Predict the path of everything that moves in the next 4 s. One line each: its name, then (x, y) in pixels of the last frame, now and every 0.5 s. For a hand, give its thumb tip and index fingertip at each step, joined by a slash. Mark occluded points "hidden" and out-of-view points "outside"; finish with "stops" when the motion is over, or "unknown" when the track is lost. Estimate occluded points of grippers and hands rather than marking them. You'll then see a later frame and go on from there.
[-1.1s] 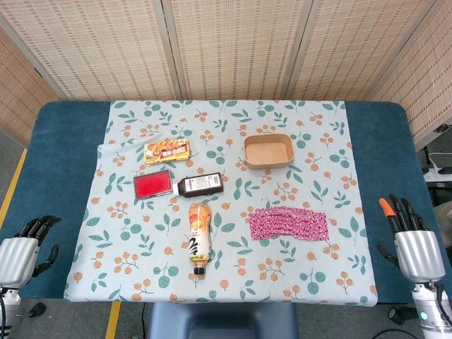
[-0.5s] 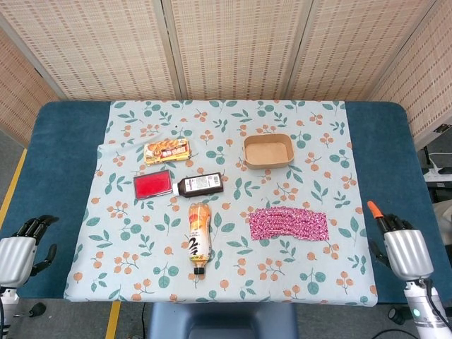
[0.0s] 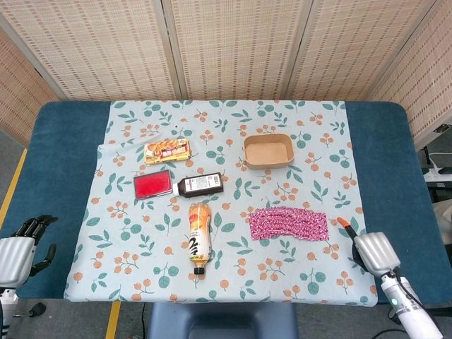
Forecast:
pink patterned playing card: (319, 227) (319, 227) (320, 225) (332, 227) (350, 231) stops
pink patterned playing card: (315, 226) (315, 226) (315, 226) (315, 226) (315, 226) (315, 226) (315, 226) (324, 236) (331, 245)
right robot hand: (354, 247)/(339, 219) (335, 243)/(321, 222) (333, 240)/(320, 221) (343, 238)/(333, 221) (360, 237)/(352, 223) (346, 236)/(334, 221) (330, 238)/(317, 225) (336, 244)/(326, 234) (343, 251)/(332, 242)

